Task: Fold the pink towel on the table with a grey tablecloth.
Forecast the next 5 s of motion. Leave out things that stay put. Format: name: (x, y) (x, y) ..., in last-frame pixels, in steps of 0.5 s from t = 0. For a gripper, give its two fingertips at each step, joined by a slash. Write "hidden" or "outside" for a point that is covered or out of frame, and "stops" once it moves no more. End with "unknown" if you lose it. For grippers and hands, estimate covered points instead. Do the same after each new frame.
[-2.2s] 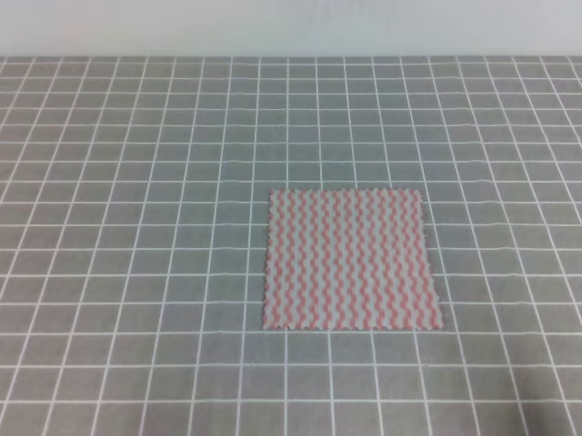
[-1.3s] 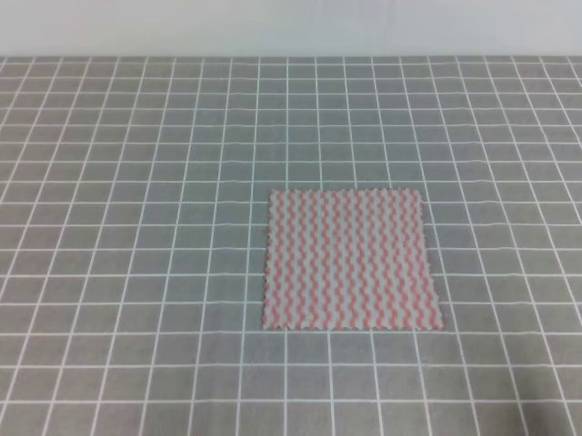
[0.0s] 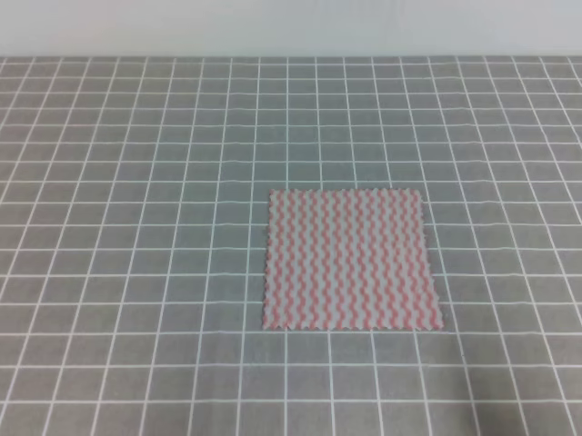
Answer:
right gripper: outside outside outside outside outside outside (468, 306)/(447, 299) (441, 308)/(420, 288) (427, 318)/(405, 292) (426, 319)/(404, 293) (429, 318)/(411, 296)

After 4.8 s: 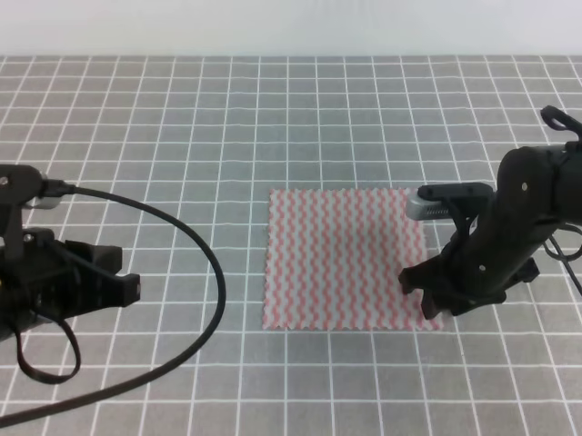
pink zigzag towel: (350, 260) (350, 260) (349, 259) (342, 256) (337, 251) (336, 248) (335, 247) (335, 245) (335, 245) (336, 241) (337, 237)
left gripper: (121, 254)/(121, 263) (120, 254)/(120, 263) (119, 255)/(119, 263) (122, 266)/(122, 274) (163, 304)/(166, 311) (239, 286)/(247, 294) (280, 284)/(291, 302) (321, 282)/(336, 310) (338, 293)/(348, 311) (323, 295)/(328, 304) (309, 286)/(312, 292)
right gripper: (427, 317)/(406, 292) (432, 320)/(419, 304) (432, 315)/(427, 307) (418, 282)/(414, 275) (410, 251)/(405, 245) (408, 239)/(402, 233) (414, 233)/(408, 226) (420, 226)/(414, 219) stops

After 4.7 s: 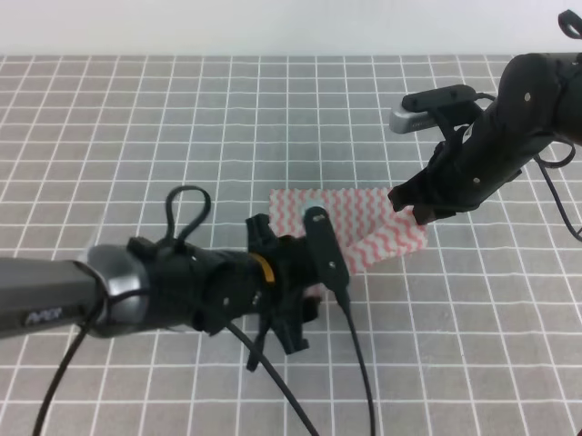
pink zigzag towel: (336, 239) (337, 236) (340, 232) (343, 230) (344, 230) (344, 226) (344, 223) (344, 221) (344, 218) (342, 215) (341, 213)
left gripper: (315, 294)/(318, 301) (306, 281)/(308, 286) (293, 272)/(296, 278) (291, 250)/(294, 255) (290, 235)/(293, 241) (293, 219)/(296, 224) (294, 214)/(296, 220) (292, 206)/(295, 212) (291, 199)/(294, 204) (288, 187)/(292, 200) (283, 168)/(290, 201)
right gripper: (420, 223)/(415, 216) (420, 223)/(415, 216) (421, 223)/(416, 216) (420, 233)/(415, 226) (418, 230)/(414, 223) (413, 225)/(408, 219) (409, 214)/(405, 209) (411, 210)/(405, 205) (413, 206)/(405, 200) (409, 203)/(397, 195) (409, 206)/(397, 199)

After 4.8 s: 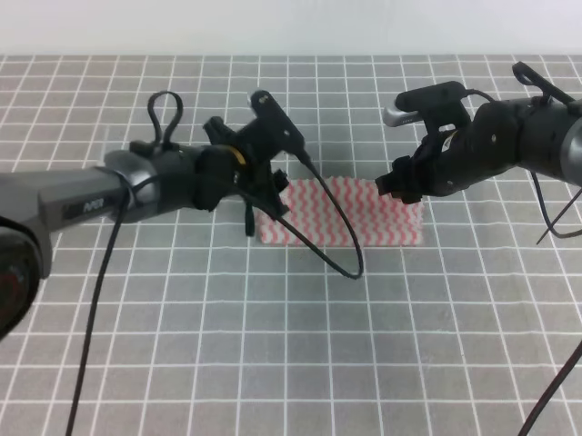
left gripper: (281, 176)/(286, 210) (287, 151)/(298, 184) (287, 182)/(302, 220) (286, 196)/(304, 236) stops
right gripper: (406, 203)/(395, 195) (413, 211)/(402, 206) (417, 218)/(404, 203) (414, 223)/(402, 201) (408, 226)/(398, 202) (402, 216)/(392, 192) (401, 224)/(390, 198) (393, 208)/(382, 182) (386, 189)/(374, 165) (403, 212)/(392, 187) (402, 223)/(391, 196)

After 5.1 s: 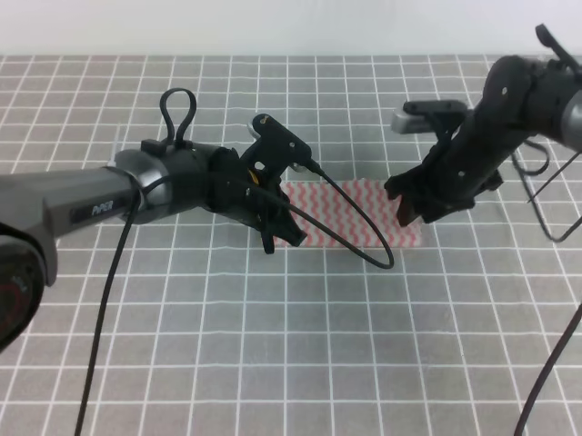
pink zigzag towel: (341, 213) (341, 213) (341, 213) (340, 213) (334, 214) (320, 215) (306, 216) (298, 219) stops
left gripper: (286, 197)/(304, 238) (285, 198)/(303, 238) (284, 198)/(302, 238) (284, 198)/(302, 239) (282, 189)/(300, 229) (276, 160)/(294, 199) (271, 132)/(289, 170) (267, 124)/(285, 163) (266, 125)/(284, 163) (266, 127)/(284, 165) (266, 129)/(280, 169)
right gripper: (402, 224)/(390, 197) (408, 229)/(394, 201) (406, 230)/(392, 202) (401, 227)/(392, 206) (391, 221)/(387, 212) (357, 207)/(354, 198) (324, 193)/(320, 185) (286, 204)/(283, 195) (276, 212)/(272, 203) (263, 226)/(260, 216) (265, 187)/(263, 177)

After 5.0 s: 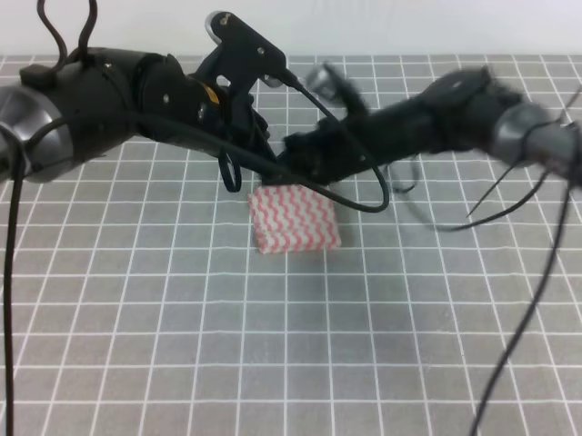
left gripper: (266, 129)/(280, 169) (276, 154)/(293, 194) (276, 188)/(294, 225) (248, 198)/(264, 230) (188, 181)/(199, 205) (128, 164)/(133, 180) (96, 154)/(98, 167) outside outside outside outside
right gripper: (265, 184)/(264, 174) (312, 209)/(308, 199) (315, 195)/(312, 187) (317, 187)/(314, 180) outside outside outside outside outside outside outside

